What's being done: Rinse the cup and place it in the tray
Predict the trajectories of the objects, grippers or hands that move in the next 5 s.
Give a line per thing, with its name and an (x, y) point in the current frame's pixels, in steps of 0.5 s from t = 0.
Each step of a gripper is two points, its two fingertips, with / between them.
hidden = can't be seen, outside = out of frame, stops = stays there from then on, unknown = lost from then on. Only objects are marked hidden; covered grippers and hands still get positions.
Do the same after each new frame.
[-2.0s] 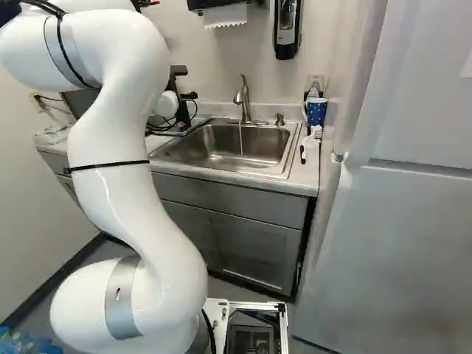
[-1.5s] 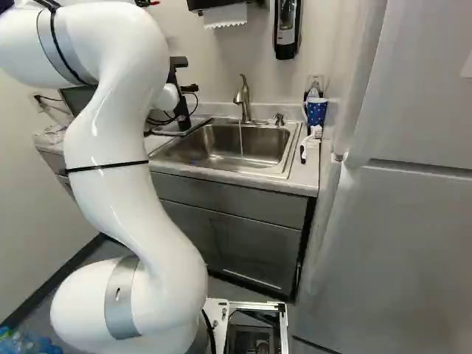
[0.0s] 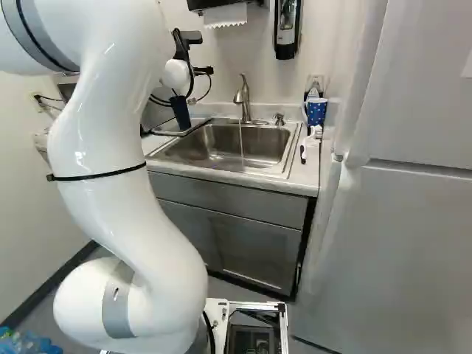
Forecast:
black robot gripper: (182, 72)/(212, 71) (188, 67)/(219, 66) (198, 67)/(229, 66) (208, 66)/(239, 66) (213, 67)/(244, 67) (213, 68)/(244, 68) (213, 69)/(244, 69) (214, 71)/(244, 72) (214, 73)/(245, 74) (213, 71)/(244, 72) (214, 67)/(246, 68)

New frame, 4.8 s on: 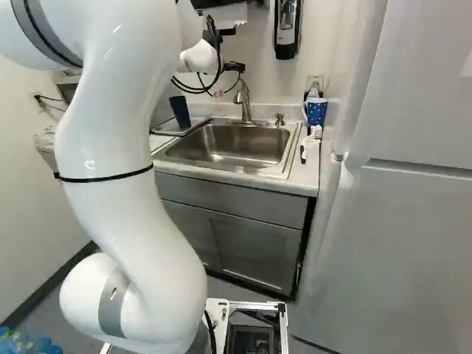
metal faucet handle: (243, 83) (243, 83) (243, 83) (243, 83) (243, 83) (243, 83) (243, 83) (243, 83) (245, 83) (254, 81) (265, 80)
black robot gripper: (212, 68)/(243, 69) (217, 66)/(250, 67) (219, 79)/(253, 79) (219, 94)/(254, 95) (216, 114)/(251, 115) (214, 124)/(250, 125) stops

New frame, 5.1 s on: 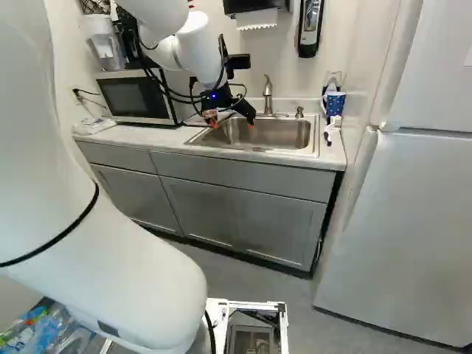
metal faucet handle: (268, 80) (278, 78) (287, 76) (292, 76) stops
black robot gripper: (215, 127)/(249, 128) (215, 127)/(249, 128) (215, 127)/(250, 128) (215, 127)/(250, 128) (214, 128)/(250, 129) (214, 131)/(249, 132) (213, 134)/(247, 136) (211, 139)/(246, 140) (209, 145)/(243, 148) (206, 153)/(240, 156) (204, 159)/(238, 163)

